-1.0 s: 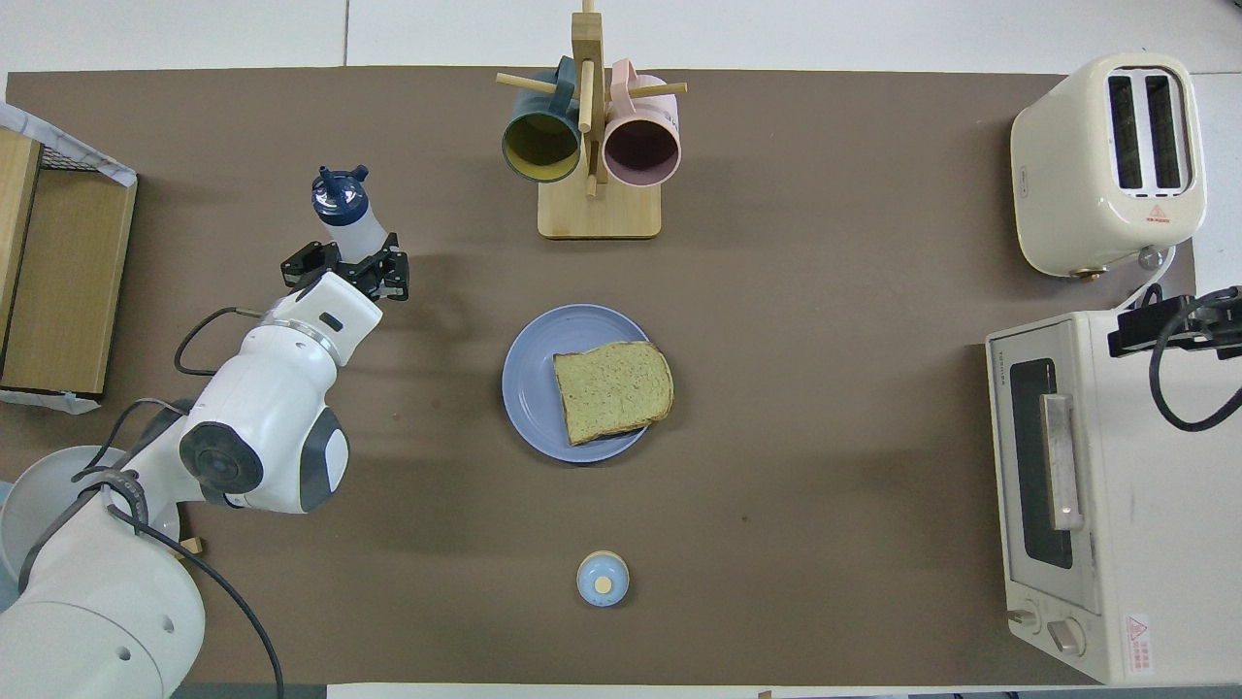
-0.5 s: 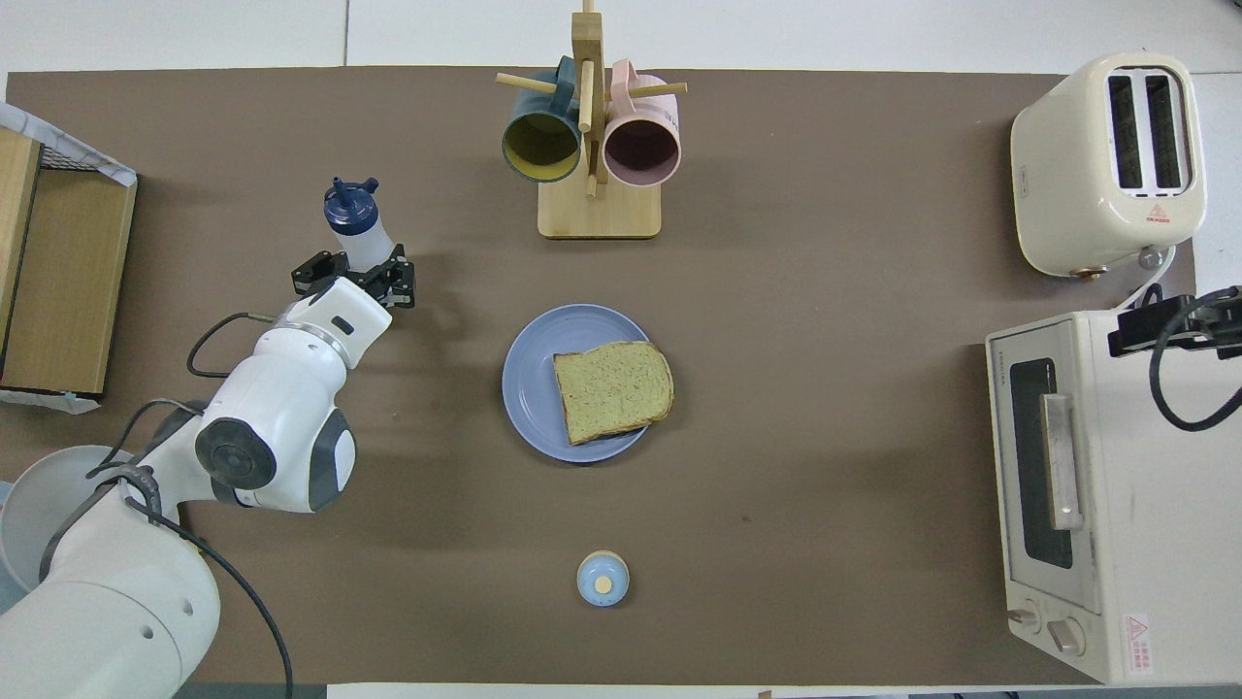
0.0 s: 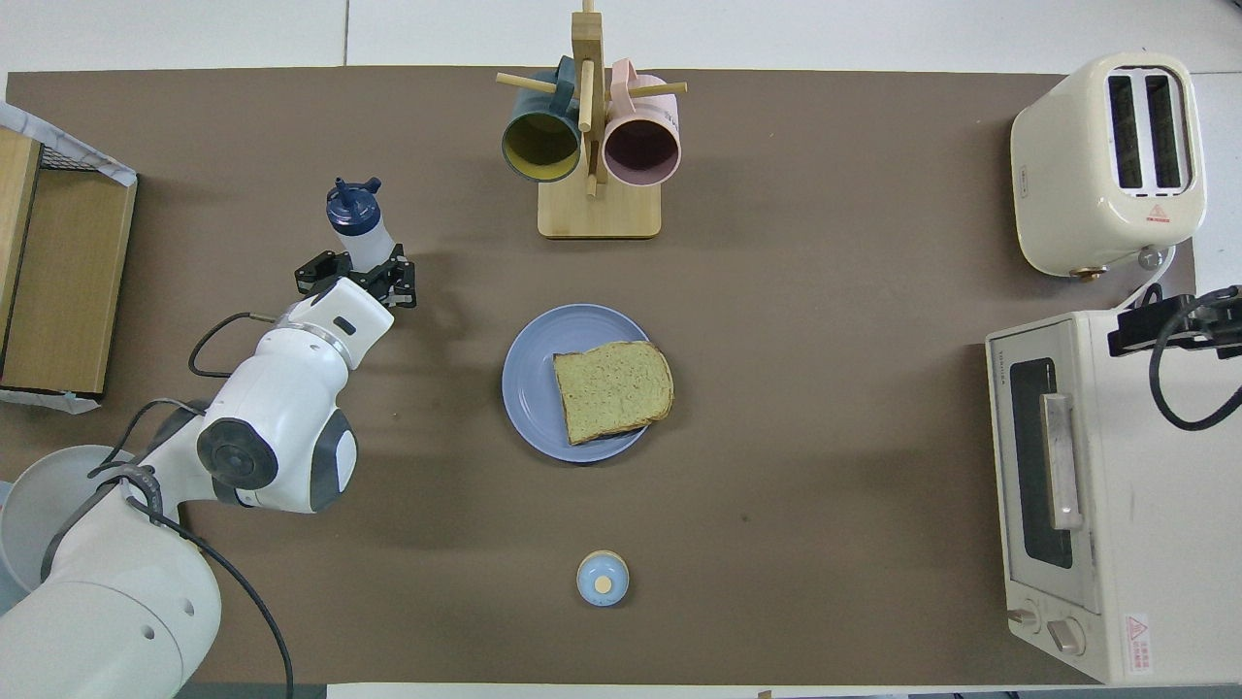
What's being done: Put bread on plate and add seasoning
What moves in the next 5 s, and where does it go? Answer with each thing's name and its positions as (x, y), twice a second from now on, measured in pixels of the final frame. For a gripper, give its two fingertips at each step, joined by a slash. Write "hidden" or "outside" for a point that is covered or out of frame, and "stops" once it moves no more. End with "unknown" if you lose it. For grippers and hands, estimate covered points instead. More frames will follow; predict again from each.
white seasoning bottle with blue cap: (363, 231) (367, 246) (370, 259) (367, 265) stops
robot's left gripper: (397, 245)/(368, 242) (399, 247)/(367, 243) (410, 265)/(356, 259) (411, 270)/(353, 263) (407, 279)/(339, 272) (396, 312)/(326, 304) (481, 363)/(413, 347) (517, 361)/(448, 346) (506, 292)/(426, 283) (424, 257)/(334, 255) (241, 267)/(146, 258)

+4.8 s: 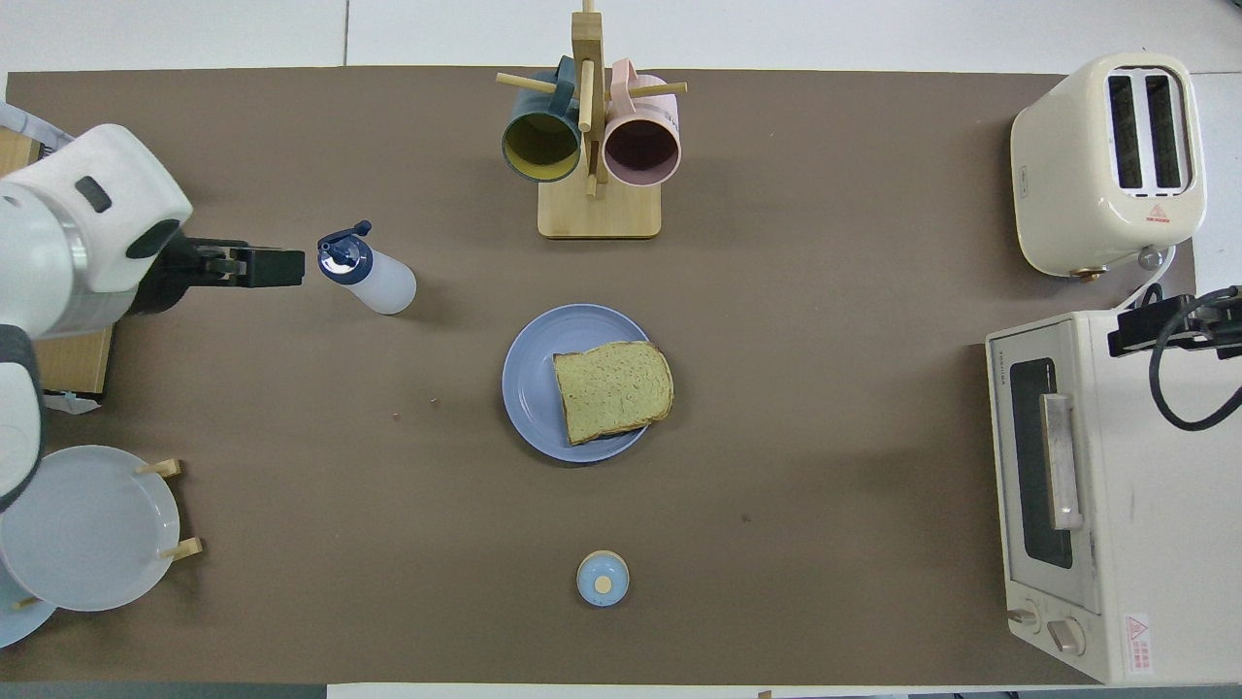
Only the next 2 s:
robot's left gripper: (292, 259)/(197, 251) (201, 286)/(107, 281) (142, 314)/(37, 308) (145, 307)/(34, 297) (158, 316)/(49, 306)

